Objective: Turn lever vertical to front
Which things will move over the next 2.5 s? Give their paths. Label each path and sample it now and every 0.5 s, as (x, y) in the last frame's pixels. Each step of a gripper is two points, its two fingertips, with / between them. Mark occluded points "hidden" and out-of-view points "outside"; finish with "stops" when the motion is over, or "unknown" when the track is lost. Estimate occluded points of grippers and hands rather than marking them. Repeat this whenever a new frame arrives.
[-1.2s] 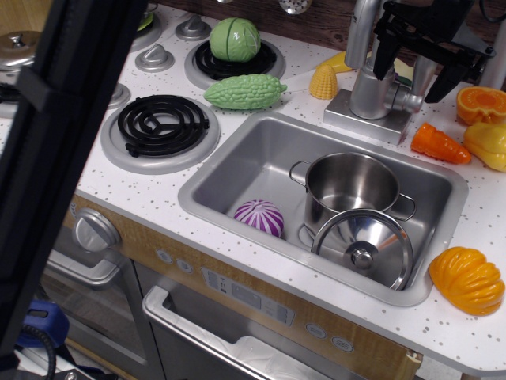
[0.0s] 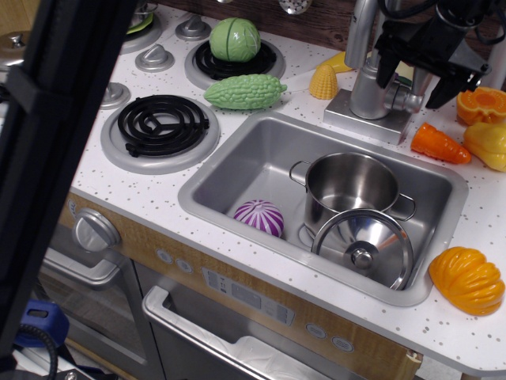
silver faucet lever: (420, 82) (420, 82) (420, 82) (417, 88) (414, 93) (412, 99)
black gripper: (382, 86)/(431, 108) (399, 54)/(449, 76) (412, 59)/(447, 75) (407, 73)/(435, 84) (406, 81)/(430, 90) (404, 91)/(426, 99)

